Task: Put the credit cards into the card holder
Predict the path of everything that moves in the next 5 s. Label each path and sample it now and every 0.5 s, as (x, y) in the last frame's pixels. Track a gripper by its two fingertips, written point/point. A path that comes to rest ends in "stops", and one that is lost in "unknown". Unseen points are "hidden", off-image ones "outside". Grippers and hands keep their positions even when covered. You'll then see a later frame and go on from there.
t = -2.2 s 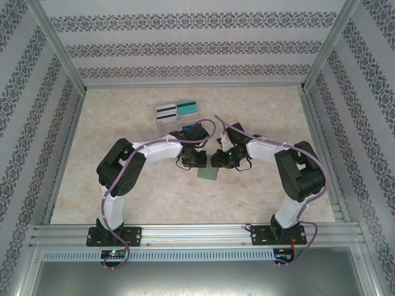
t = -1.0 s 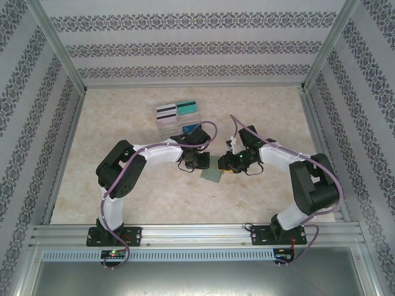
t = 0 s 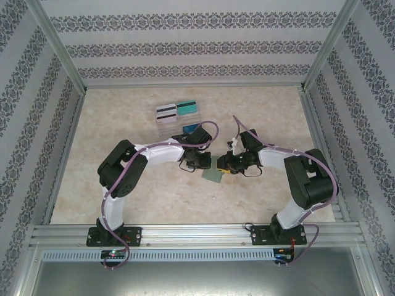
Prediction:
robot's left gripper: (206, 167)/(208, 167) (205, 169)/(210, 169) (198, 159)/(202, 159) (204, 157)/(208, 157) (206, 160)/(209, 160) stops
robot's right gripper: (216, 167)/(220, 169) (216, 166)/(219, 168) (228, 163)/(231, 165) (227, 168)/(231, 170) (224, 165)/(228, 168) (227, 162)/(232, 165) (222, 174)/(227, 176) (217, 174)/(223, 176) (216, 171)/(221, 172) (216, 171)/(220, 171) (219, 173)/(223, 173)

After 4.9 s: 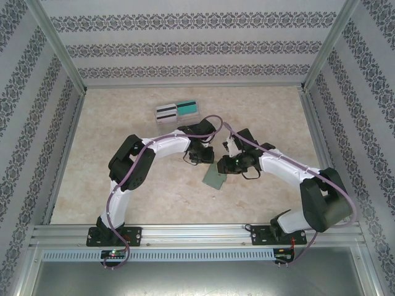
robot's left gripper: (207, 162)/(210, 163) (207, 163)/(210, 163) (207, 162)/(210, 163) (207, 163)/(210, 163) (206, 163)/(208, 163) (206, 164)/(207, 164) (206, 164)/(207, 164) (206, 164)/(207, 164) (202, 169)/(203, 169) (197, 167)/(199, 167) (172, 158)/(177, 157)
robot's right gripper: (218, 170)/(222, 170) (220, 178)/(223, 178) (218, 175)/(221, 175) (217, 175)/(220, 174) (216, 174)/(218, 174) (216, 176)/(219, 175) (218, 175)/(219, 174) (217, 175)/(219, 174) (215, 170)/(218, 169) (217, 181)/(220, 180) (230, 172)/(236, 173)

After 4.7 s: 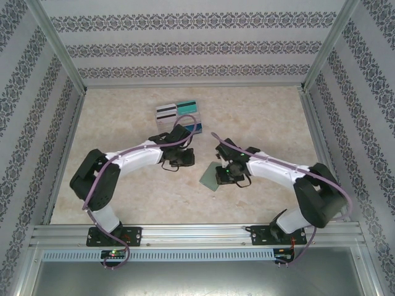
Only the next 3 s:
robot's left gripper: (190, 162)/(192, 162) (153, 150)/(162, 148) (103, 146)/(125, 135) (89, 156)/(111, 145) (98, 148)/(121, 143) (113, 143)/(134, 141) (117, 140)/(138, 140)
robot's right gripper: (220, 181)/(223, 181) (239, 159)/(248, 161) (265, 125)/(283, 129) (271, 133)/(292, 139) (268, 137)/(290, 142) (261, 136)/(283, 138) (257, 135)/(278, 136)

